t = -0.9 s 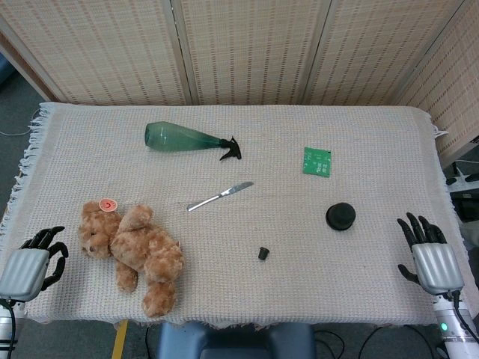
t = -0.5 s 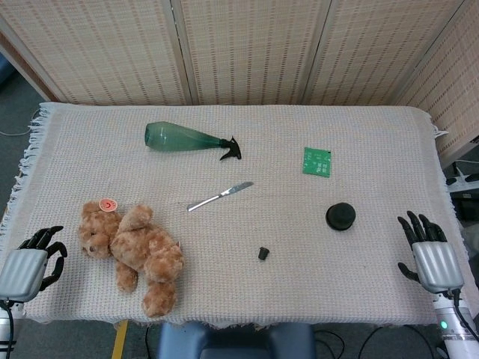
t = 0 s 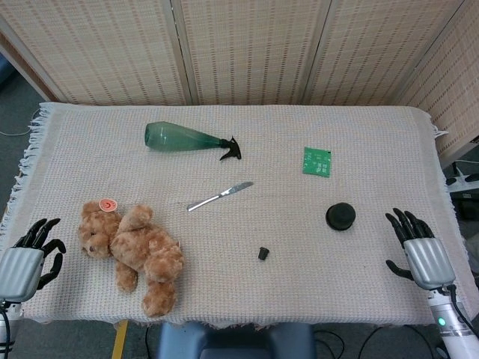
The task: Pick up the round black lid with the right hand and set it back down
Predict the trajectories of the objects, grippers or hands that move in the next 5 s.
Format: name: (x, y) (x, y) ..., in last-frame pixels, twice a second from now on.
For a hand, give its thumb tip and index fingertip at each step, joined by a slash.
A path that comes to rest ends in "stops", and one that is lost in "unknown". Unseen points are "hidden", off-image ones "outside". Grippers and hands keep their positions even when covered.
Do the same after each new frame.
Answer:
round black lid: (341, 216) (341, 216) (341, 216) (341, 216) (346, 214) (335, 199) (349, 204) (366, 218) (332, 216) (347, 218) (339, 218)
round black base with dice: (340, 217) (340, 217) (340, 217) (340, 217) (344, 215) (335, 200) (348, 205) (364, 218) (331, 217) (346, 219) (338, 219)
right robot hand: (387, 261)/(386, 214) (361, 243)/(356, 198) (340, 235)/(336, 193) (333, 231)/(330, 191) (338, 228)/(337, 200) (327, 214)/(326, 184) (340, 220)/(338, 189) (357, 233)/(356, 202) (322, 232)/(321, 198) (338, 233)/(337, 203) (332, 232)/(330, 204)

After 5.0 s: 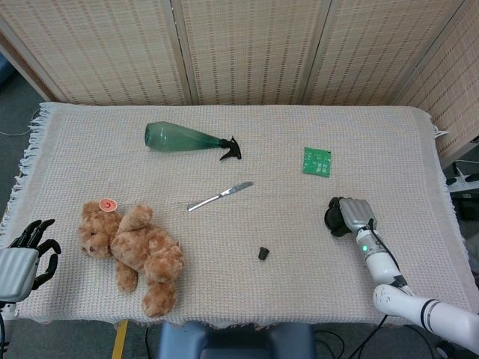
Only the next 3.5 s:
round black lid: (339, 218) (340, 218) (340, 218) (340, 220) (341, 221) (340, 219) (366, 248) (377, 267)
right robot hand: (332, 232)/(330, 204) (334, 238)/(329, 196) (338, 234)/(334, 193) (342, 234)/(337, 199) (346, 234)/(341, 204) (344, 233)/(341, 202) (370, 261)/(364, 230) (383, 280)/(370, 244)

